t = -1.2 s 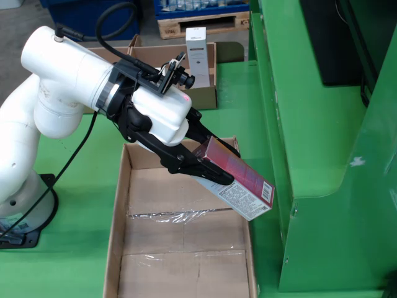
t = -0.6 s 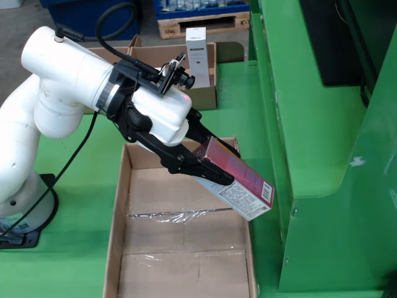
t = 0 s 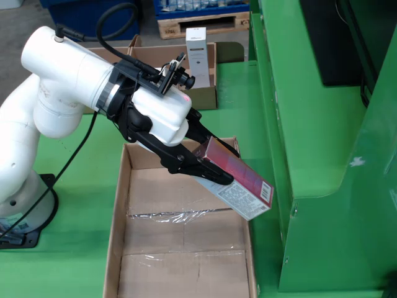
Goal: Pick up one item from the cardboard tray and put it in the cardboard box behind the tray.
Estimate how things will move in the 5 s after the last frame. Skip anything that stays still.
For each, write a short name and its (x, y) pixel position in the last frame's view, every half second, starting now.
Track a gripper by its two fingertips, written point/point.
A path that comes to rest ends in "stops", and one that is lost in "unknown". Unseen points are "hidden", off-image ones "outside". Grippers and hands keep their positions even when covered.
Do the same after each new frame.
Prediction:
red and white carton: (230, 178) (201, 122) (173, 65) (166, 55) (156, 26) hidden hidden hidden hidden hidden (63, 11)
robot's right gripper: (236, 152)/(232, 174) (208, 80)/(210, 103) (169, 30)/(173, 54) (165, 36)/(168, 58) (165, 41)/(173, 53) outside outside outside outside outside outside/(69, 5)

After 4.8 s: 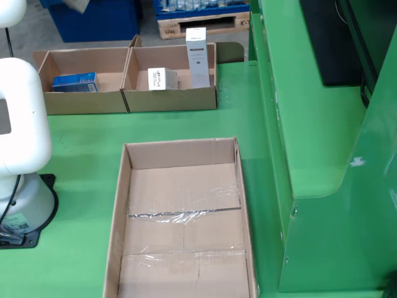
red and white carton: (72, 1) (49, 25) (43, 7) (60, 24) (67, 36) (73, 65) stops
robot's right gripper: outside (43, 15)/(59, 22) (36, 1)/(53, 9) (53, 15)/(69, 23) (60, 26)/(76, 34) (66, 56)/(81, 63) (66, 57)/(81, 65) (66, 57)/(81, 65) (66, 57)/(81, 65) (60, 53)/(87, 67) (54, 50)/(92, 70)

